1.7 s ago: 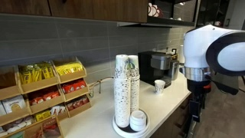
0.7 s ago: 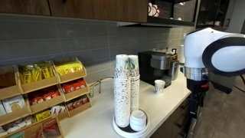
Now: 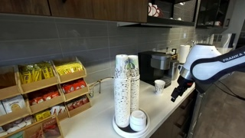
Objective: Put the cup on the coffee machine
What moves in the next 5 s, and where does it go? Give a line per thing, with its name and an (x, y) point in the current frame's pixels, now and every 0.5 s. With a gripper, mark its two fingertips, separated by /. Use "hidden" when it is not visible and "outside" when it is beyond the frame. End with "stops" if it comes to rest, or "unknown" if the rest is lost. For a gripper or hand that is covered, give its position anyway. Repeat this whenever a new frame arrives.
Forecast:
gripper: (180, 96)/(173, 101) (177, 95)/(171, 100) (177, 94)/(171, 100) (175, 91)/(169, 96) (169, 89)/(163, 93) (167, 86)/(161, 90) (166, 87)/(161, 90) (165, 86)/(159, 89) (163, 85)/(157, 88) (162, 85)/(156, 88) (160, 86)/(155, 88)

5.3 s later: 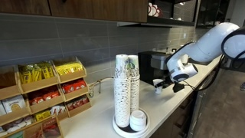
patterned white paper cup: (158, 86) (159, 85) (160, 81) (161, 79) (161, 77) stops
gripper: (160, 86)/(155, 87) (160, 84)/(156, 86) (162, 81)/(157, 83) (163, 77)/(159, 79) (163, 77)/(159, 78) (163, 77)/(159, 78) (163, 76)/(159, 77) (163, 77)/(159, 78) (164, 77)/(159, 78) stops

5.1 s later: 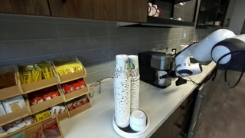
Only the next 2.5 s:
gripper: (165, 77)/(160, 78) (167, 79)/(162, 80) (169, 81)/(163, 82) (170, 82)/(164, 85) (173, 80)/(167, 83) (175, 80)/(168, 83)

